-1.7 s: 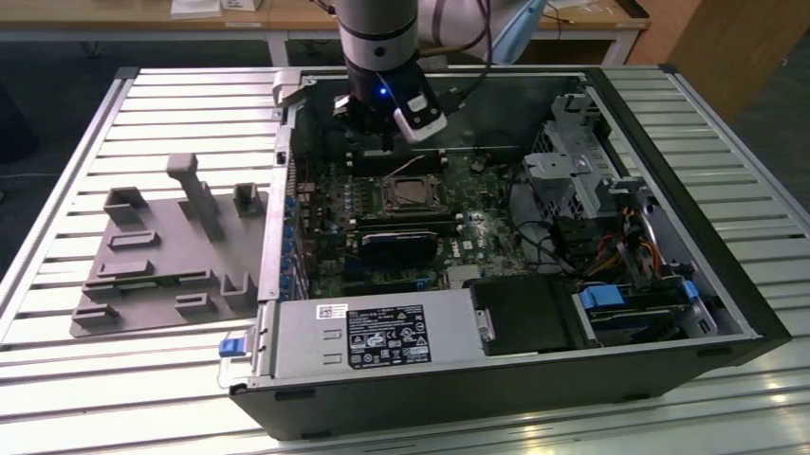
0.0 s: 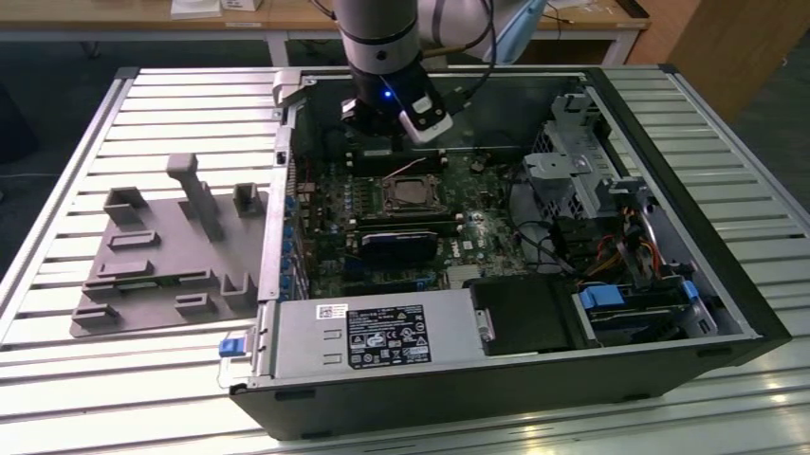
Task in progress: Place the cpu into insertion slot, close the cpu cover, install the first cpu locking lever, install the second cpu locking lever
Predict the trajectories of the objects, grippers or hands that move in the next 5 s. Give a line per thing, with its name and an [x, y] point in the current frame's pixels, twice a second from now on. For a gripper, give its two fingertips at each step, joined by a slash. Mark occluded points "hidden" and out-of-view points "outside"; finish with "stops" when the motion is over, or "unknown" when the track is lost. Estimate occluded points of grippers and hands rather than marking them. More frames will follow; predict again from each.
gripper: [398, 152]/[398, 152] [402, 153]/[402, 153] [404, 156]/[404, 156] [405, 160]/[405, 160] [406, 163]/[406, 163] [408, 167]/[408, 167] [410, 168]/[410, 168] [412, 169]/[412, 169] stops

